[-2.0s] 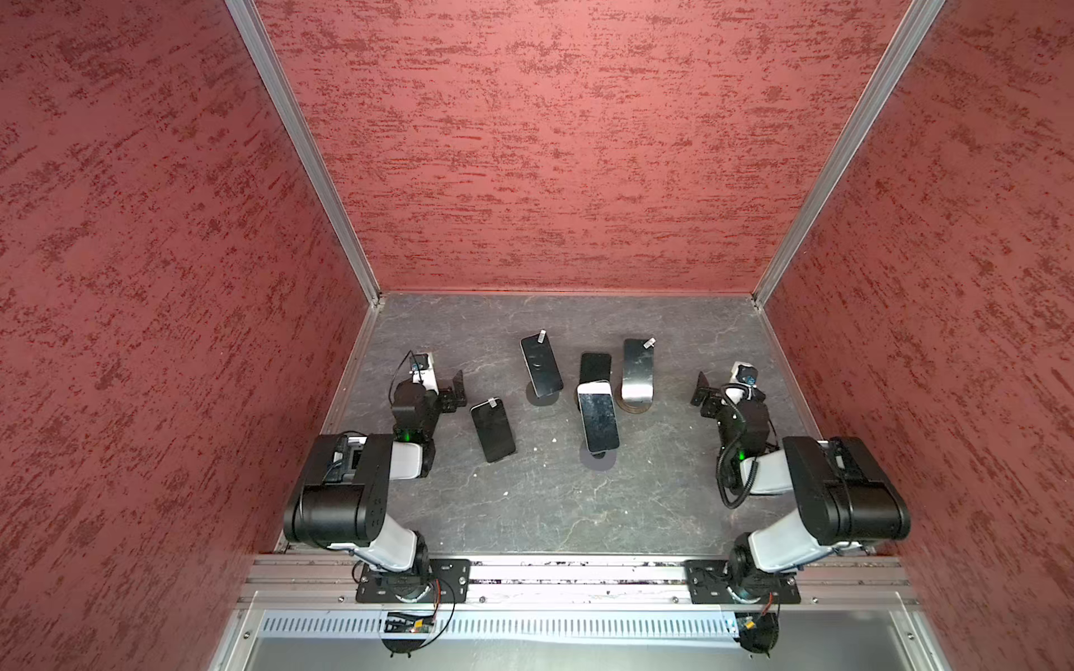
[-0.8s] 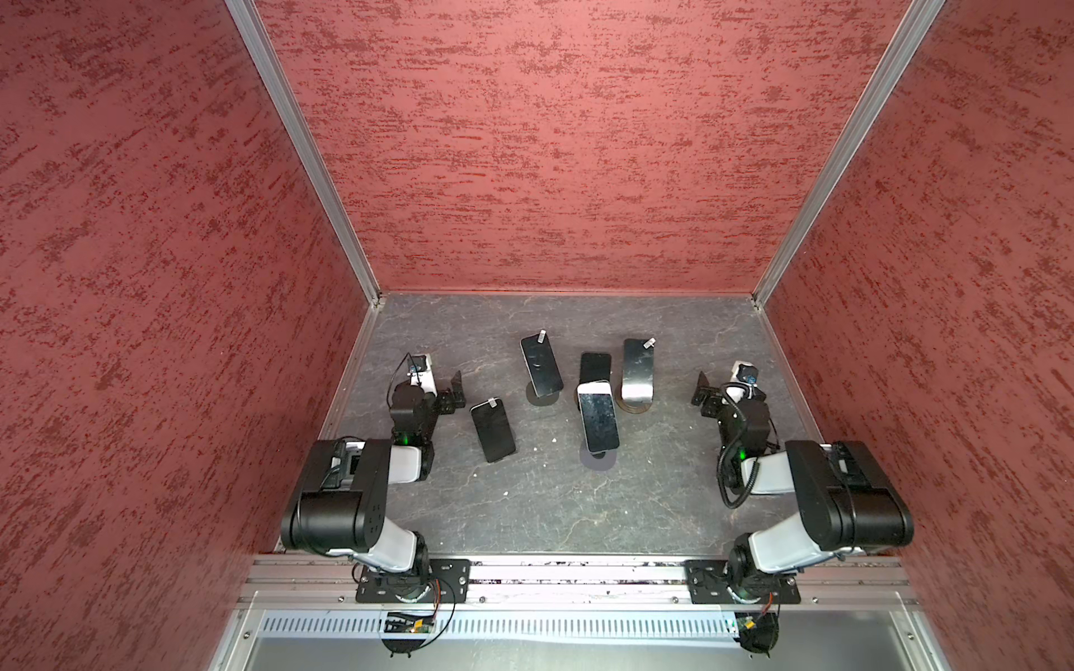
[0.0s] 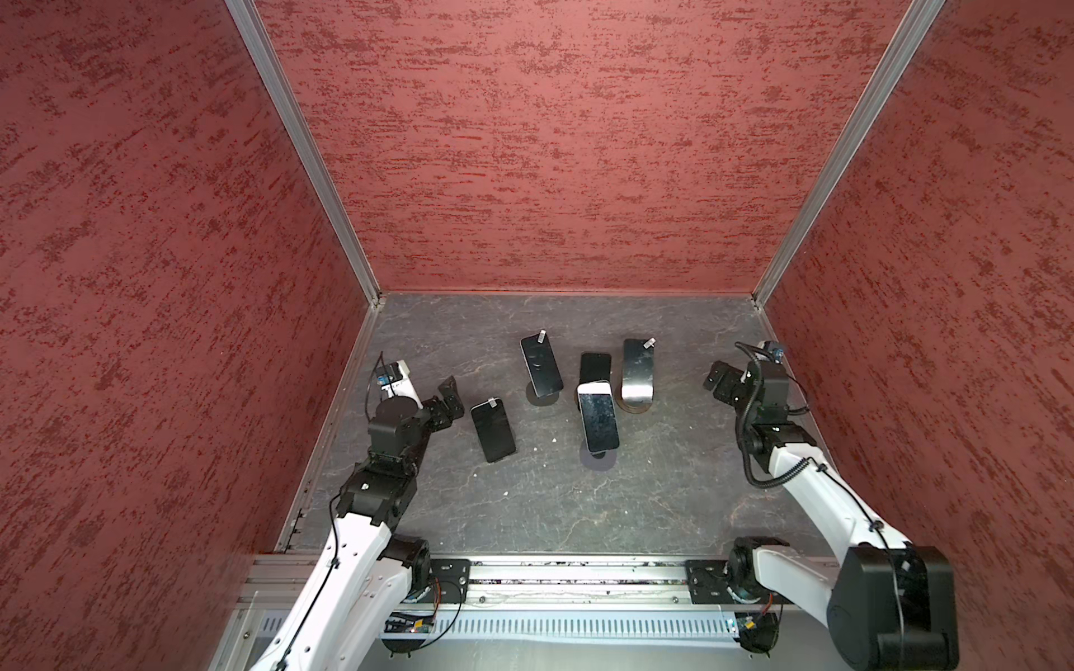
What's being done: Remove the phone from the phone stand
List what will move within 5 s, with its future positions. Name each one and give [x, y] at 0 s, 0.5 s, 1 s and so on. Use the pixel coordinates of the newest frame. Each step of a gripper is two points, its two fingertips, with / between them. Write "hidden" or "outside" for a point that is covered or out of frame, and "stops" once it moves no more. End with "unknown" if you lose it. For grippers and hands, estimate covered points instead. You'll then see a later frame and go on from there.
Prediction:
robot's left gripper: [409, 392]/[452, 379] [453, 422]/[496, 415] [509, 426]/[552, 431] [518, 418]/[561, 421] [516, 416]/[559, 417] [511, 416]/[553, 416] stops
robot's right gripper: [714, 364]/[753, 381] [685, 372]/[724, 387] [646, 376]/[685, 383] [636, 381]/[675, 385] [608, 397]/[646, 393] [584, 416]/[623, 407] [575, 419]/[615, 408] [579, 418]/[614, 409] [581, 419]/[611, 410] [583, 419]/[612, 410] [588, 414]/[618, 406]

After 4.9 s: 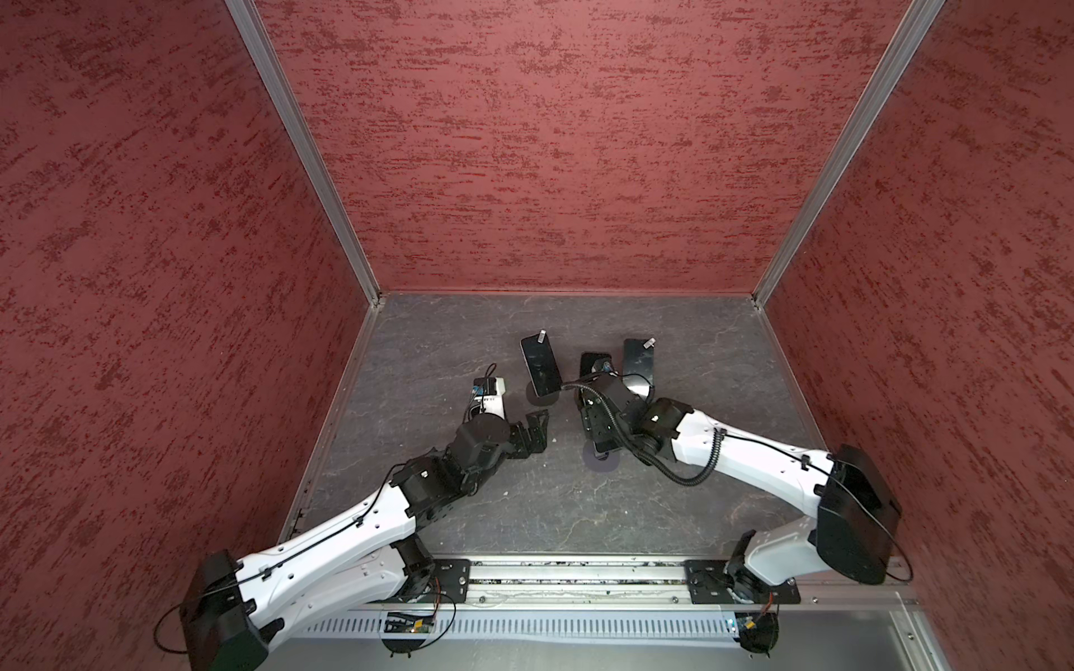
black smartphone: [602, 416] [628, 405] [650, 440] [646, 455] stops
robot's right gripper: [585, 416]/[615, 408] [610, 400]/[642, 395] [635, 436]/[667, 435] [629, 452]/[659, 451] [629, 459]/[658, 459] [627, 458]/[658, 458] [636, 461]/[666, 461] [631, 460]/[662, 459] [626, 458]/[659, 458] [626, 443]/[662, 442] [601, 419]/[640, 412]

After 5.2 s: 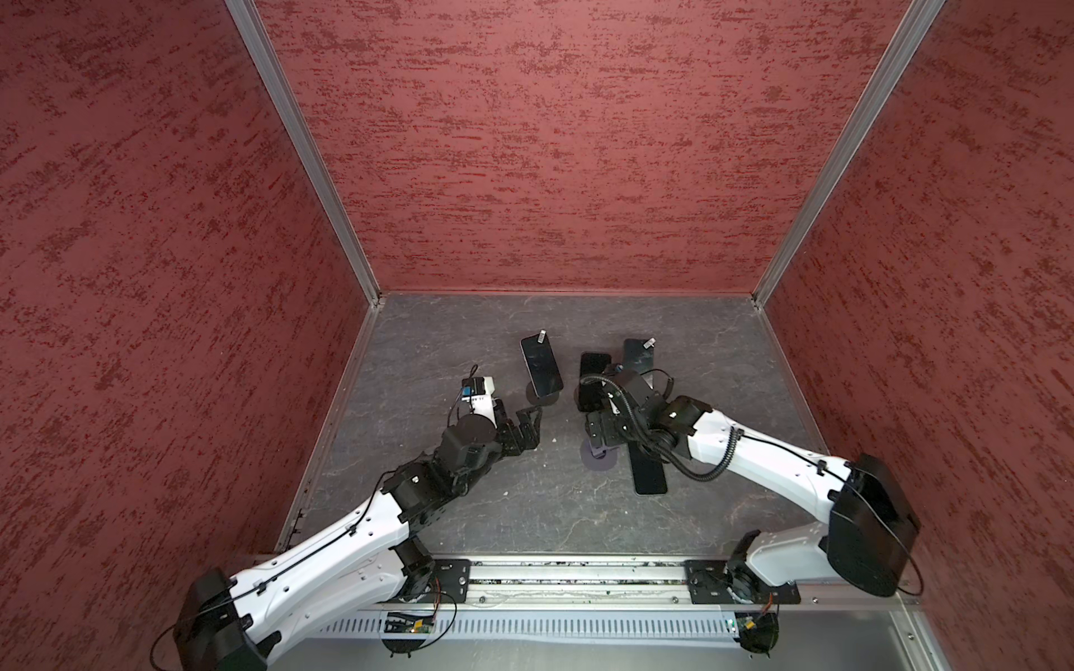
purple-grey phone stand: [601, 443] [601, 443] [601, 443] [601, 443] [602, 441] [601, 438] [616, 439] [655, 433] [695, 409] [681, 360] [676, 355]
robot's right gripper: [587, 427]/[625, 417] [581, 436]/[616, 425] [583, 435]/[610, 427] [584, 433]/[612, 426] [588, 431]/[612, 425] [589, 428]/[613, 423] [602, 426]/[627, 421] [649, 424]/[675, 424] [687, 389]/[713, 393] [674, 345]/[697, 346] [666, 345]/[688, 346]

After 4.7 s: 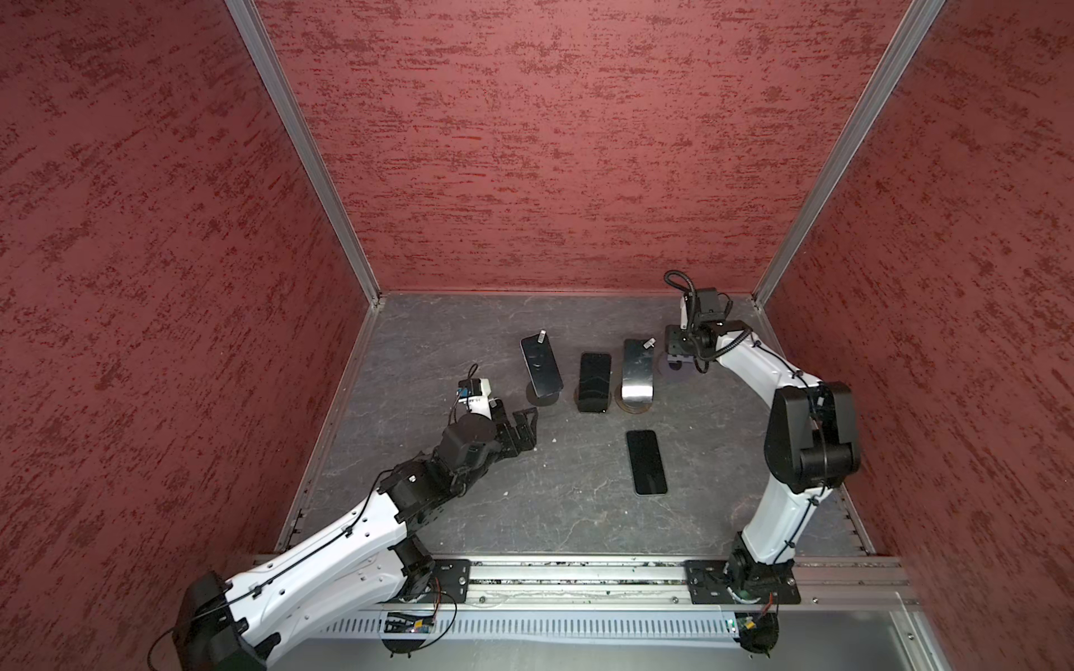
robot's left gripper: [497, 417]/[536, 411] [498, 417]/[538, 411] [503, 418]/[543, 414] [525, 421]/[565, 423] stops
robot's right gripper: [669, 340]/[691, 341] [665, 348]/[687, 349] [661, 335]/[693, 337] [669, 335]/[707, 340] [642, 353]/[681, 355] [626, 365]/[664, 366] [621, 375]/[657, 376] [620, 378]/[651, 379] [621, 377]/[649, 378] [621, 372]/[649, 373] [629, 370]/[659, 370]

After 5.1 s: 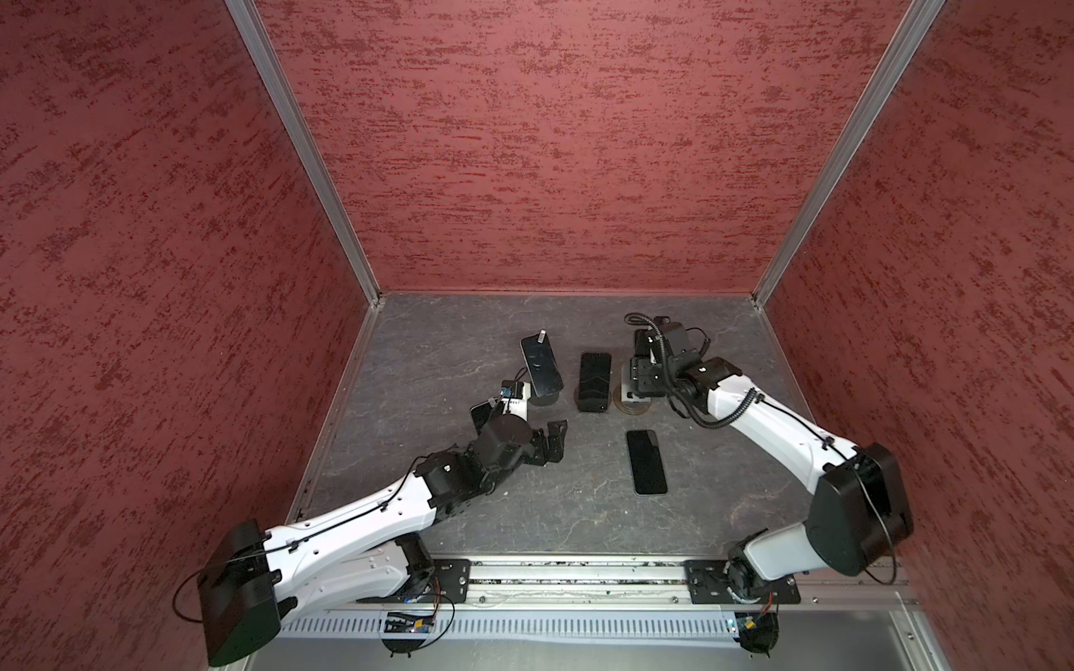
black smartphone with white sticker: [648, 364] [656, 386] [663, 408] [668, 424] [666, 434] [645, 447] [620, 460] [609, 463] stops
robot's right gripper: [633, 371]/[662, 370] [639, 394]/[669, 392] [643, 417]/[673, 414] [650, 430]/[680, 429] [648, 440]/[678, 440] [626, 455]/[655, 454] [596, 468]/[625, 465] stops

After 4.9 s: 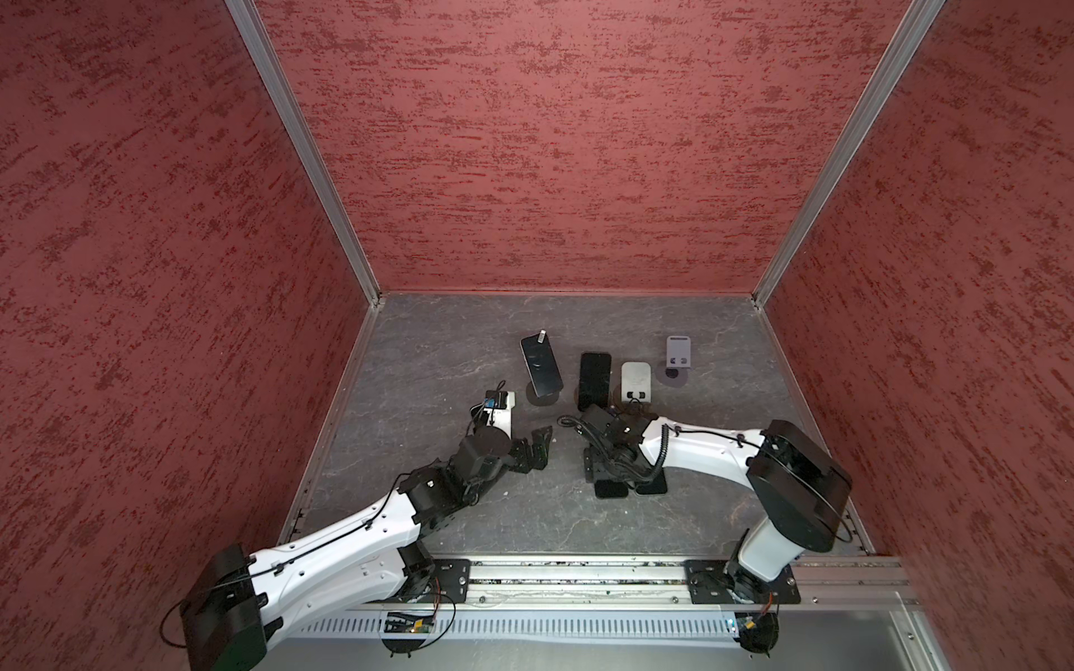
robot's left gripper: [511, 424]/[551, 430] [509, 425]/[550, 431] [502, 423]/[544, 426] [497, 421]/[541, 421] [491, 420]/[535, 414] [477, 428]/[522, 414] [473, 435]/[517, 419] stops
robot's right gripper: [590, 474]/[624, 472] [585, 454]/[623, 449] [589, 420]/[629, 416] [586, 387]/[625, 384] [589, 383]/[628, 379] [599, 376]/[639, 371] [608, 376]/[647, 372] stops

